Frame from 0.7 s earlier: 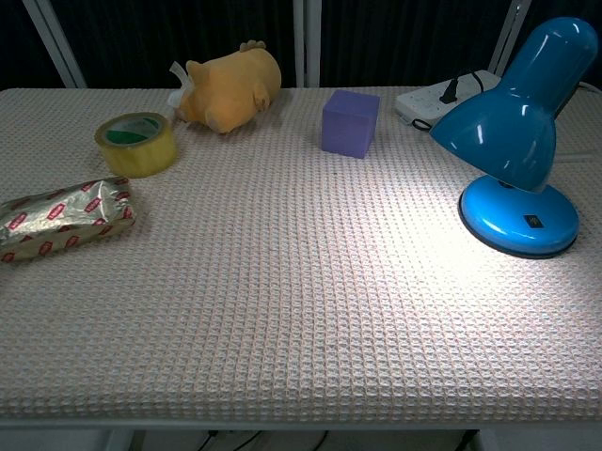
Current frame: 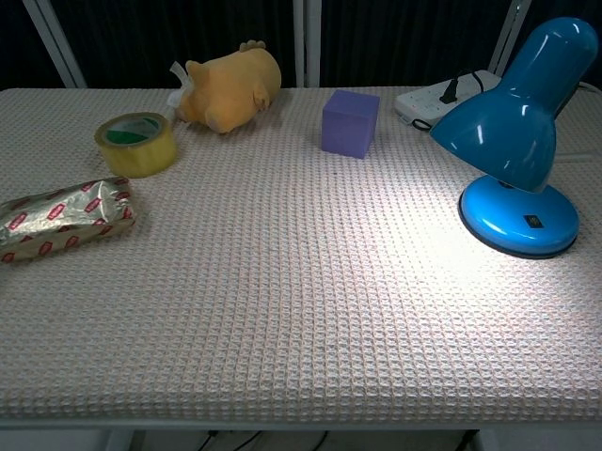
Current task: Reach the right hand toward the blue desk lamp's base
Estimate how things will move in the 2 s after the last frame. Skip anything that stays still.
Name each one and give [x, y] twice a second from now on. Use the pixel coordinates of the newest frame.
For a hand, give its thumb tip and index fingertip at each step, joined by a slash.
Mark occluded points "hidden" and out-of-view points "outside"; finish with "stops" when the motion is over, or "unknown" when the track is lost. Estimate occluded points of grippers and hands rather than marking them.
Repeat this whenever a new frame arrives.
right robot hand: outside outside [600, 247]/[551, 194] [594, 273]/[537, 214] [594, 279]/[535, 215]

